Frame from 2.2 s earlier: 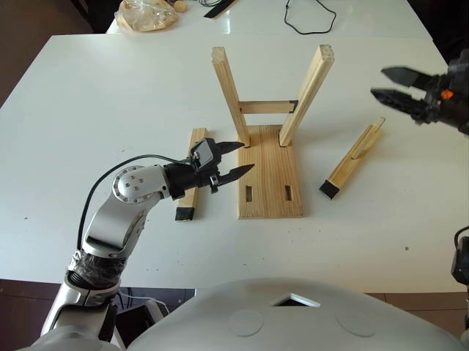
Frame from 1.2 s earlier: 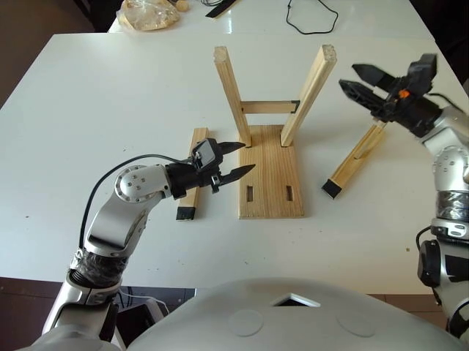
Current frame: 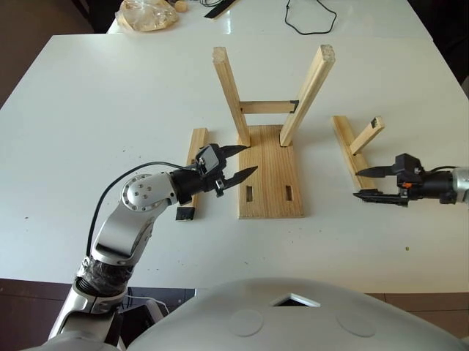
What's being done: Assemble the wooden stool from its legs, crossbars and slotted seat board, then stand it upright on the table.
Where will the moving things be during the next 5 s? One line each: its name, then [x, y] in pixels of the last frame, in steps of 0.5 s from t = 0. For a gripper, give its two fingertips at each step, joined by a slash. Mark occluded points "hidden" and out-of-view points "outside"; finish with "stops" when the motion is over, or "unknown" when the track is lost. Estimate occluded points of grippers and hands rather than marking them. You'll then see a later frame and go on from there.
wooden leg with attached crossbar: [358, 152] [358, 152] [358, 152] [357, 153] [350, 150] [399, 91] [396, 11] [331, 50] [306, 85] [304, 94] [290, 111]
left gripper: [248, 147]/[258, 167] [237, 152]/[248, 170] [237, 151]/[248, 169] [236, 148]/[248, 167] [235, 146]/[248, 164] [229, 113]/[244, 134] [258, 36]/[279, 68] [282, 45]/[310, 86] [304, 48]/[321, 93] [302, 76]/[315, 113] [288, 104]/[298, 134]
right gripper: [355, 173]/[353, 194] [371, 166]/[355, 187] [372, 153]/[345, 169] [368, 166]/[341, 176] [366, 167]/[345, 173] [404, 121]/[378, 123] [377, 44]/[384, 67] [347, 99]/[334, 139] [327, 124]/[319, 159] [327, 127]/[320, 163] [329, 132]/[323, 165]

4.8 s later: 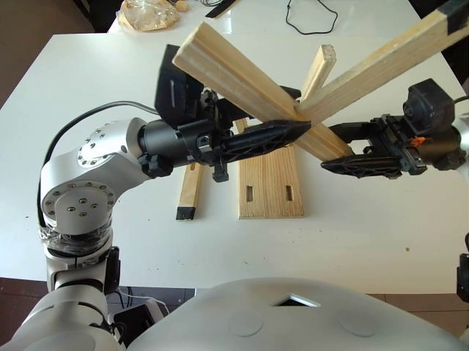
wooden leg with attached crossbar: [303, 99] [270, 128] [237, 156] [232, 166] [234, 172] [237, 177] [242, 182] stops
left gripper: [301, 93]/[311, 124] [269, 121]/[277, 148] [237, 149]/[242, 172] [234, 158]/[237, 181] [237, 163]/[239, 187] [239, 168]/[239, 192] [244, 173]/[245, 197] [236, 178]/[236, 202] [218, 170]/[225, 201] [196, 157]/[207, 192] [166, 113]/[175, 140]
right gripper: [327, 129]/[320, 165] [333, 136]/[328, 166] [340, 143]/[336, 167] [338, 144]/[334, 167] [334, 144]/[330, 167] [331, 143]/[327, 166] [331, 144]/[328, 167] [330, 146]/[327, 169] [334, 149]/[329, 172] [338, 153]/[332, 174] [341, 152]/[335, 173]

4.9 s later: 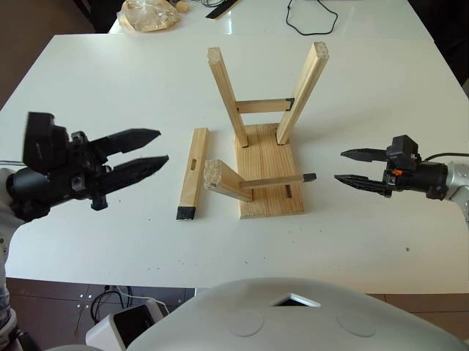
wooden leg with attached crossbar: [242, 183] [242, 183] [242, 183] [245, 170] [249, 172] stops
slotted wooden leg with black tip: [192, 174] [192, 174] [192, 174] [192, 174] [192, 174] [192, 174] [192, 174] [192, 174] [190, 171] [187, 167] [168, 123]
left gripper: [161, 133]/[169, 157] [213, 100]/[224, 131] [275, 93]/[289, 127] [275, 78]/[290, 102] [152, 33]/[175, 52] [175, 154]/[189, 169] [177, 171]/[195, 185] [175, 174]/[198, 186] [172, 175]/[195, 185] [170, 177]/[191, 183] [150, 143]/[174, 146]
right gripper: [340, 154]/[334, 176] [337, 150]/[331, 172] [332, 149]/[327, 172] [329, 151]/[325, 173] [336, 156]/[329, 177] [317, 180]/[311, 201] [322, 178]/[315, 199] [335, 169]/[325, 189] [338, 166]/[328, 185] [338, 164]/[329, 183] [352, 149]/[341, 167]

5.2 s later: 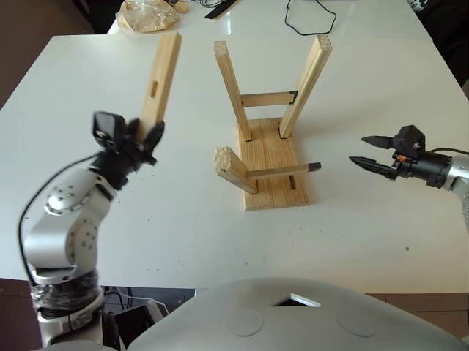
slotted wooden leg with black tip: [156, 95] [122, 3] [261, 6] [328, 35] [332, 29] [338, 32] [344, 35] [377, 42] [391, 70] [378, 119] [388, 124]
left gripper: [137, 119]/[164, 121] [120, 0]/[157, 0] [239, 2]/[270, 42] [259, 61]/[280, 100] [263, 58]/[278, 100] [268, 62]/[279, 108] [273, 67]/[281, 116] [224, 91]/[238, 129] [187, 119]/[204, 150] [198, 159]/[211, 189] [200, 171]/[213, 199]
right gripper: [361, 139]/[349, 157] [391, 28]/[376, 49] [336, 20]/[331, 64] [350, 26]/[336, 69] [356, 19]/[356, 60] [342, 15]/[343, 53] [328, 11]/[331, 45] [363, 22]/[361, 50] [379, 58]/[372, 78] [363, 115]/[355, 130] [372, 120]/[365, 135]

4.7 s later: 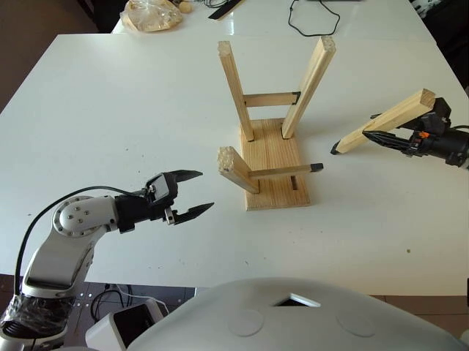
slotted seat board with two legs and crossbar: [273, 130] [273, 130] [273, 130] [268, 133] [268, 133] [268, 133] [268, 133] [268, 133] [268, 134] [266, 135] [262, 134]
wooden leg with attached crossbar: [249, 172] [249, 172] [249, 172] [230, 171] stops
slotted wooden leg with black tip: [385, 121] [390, 125] [374, 160] [354, 175] [369, 157] [360, 152] [365, 166] [370, 158] [355, 146] [334, 164] [327, 165]
left gripper: [203, 173]/[215, 203] [199, 169]/[213, 196] [189, 169]/[202, 196] [184, 156]/[199, 182] [188, 168]/[202, 196] [190, 165]/[204, 192] [189, 165]/[202, 192] [187, 161]/[199, 190] [190, 160]/[200, 189] [191, 159]/[202, 190] [199, 162]/[212, 193]
right gripper: [370, 117]/[362, 132] [374, 121]/[366, 137] [350, 156]/[348, 175] [329, 172]/[331, 192] [341, 156]/[341, 177] [333, 151]/[333, 172] [340, 163]/[341, 184] [344, 155]/[343, 176] [322, 145]/[321, 167] [308, 160]/[309, 182] [301, 162]/[303, 183]

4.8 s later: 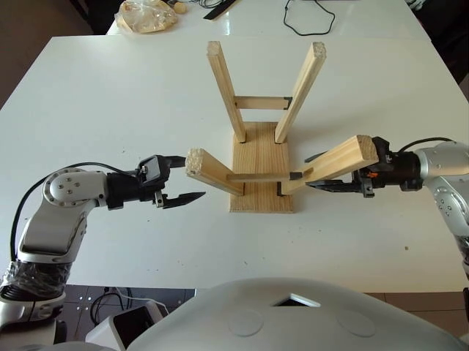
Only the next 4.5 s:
slotted seat board with two legs and crossbar: [263, 134] [259, 134] [257, 134] [254, 134] [251, 133] [247, 132] [245, 132] [250, 134] [257, 134] [264, 125]
wooden leg with attached crossbar: [229, 175] [231, 174] [231, 174] [230, 175] [229, 176] [224, 177] [222, 177] [227, 178] [235, 175] [242, 162]
slotted wooden leg with black tip: [330, 165] [323, 164] [319, 163] [318, 162] [316, 160] [312, 159] [310, 159] [314, 162] [319, 160] [323, 149]
left gripper: [193, 161]/[206, 192] [207, 163]/[222, 193] [214, 145]/[228, 174] [215, 113]/[228, 143] [247, 112]/[254, 141] [284, 142]/[286, 168] [279, 139]/[282, 162] [227, 161]/[232, 189] [212, 178]/[219, 209] [230, 165]/[236, 192]
right gripper: [304, 162]/[306, 184] [297, 162]/[300, 183] [294, 161]/[298, 182] [292, 160]/[297, 181] [291, 159]/[296, 180] [287, 158]/[293, 179] [285, 158]/[291, 179] [289, 161]/[294, 182] [294, 159]/[300, 181] [299, 149]/[304, 170]

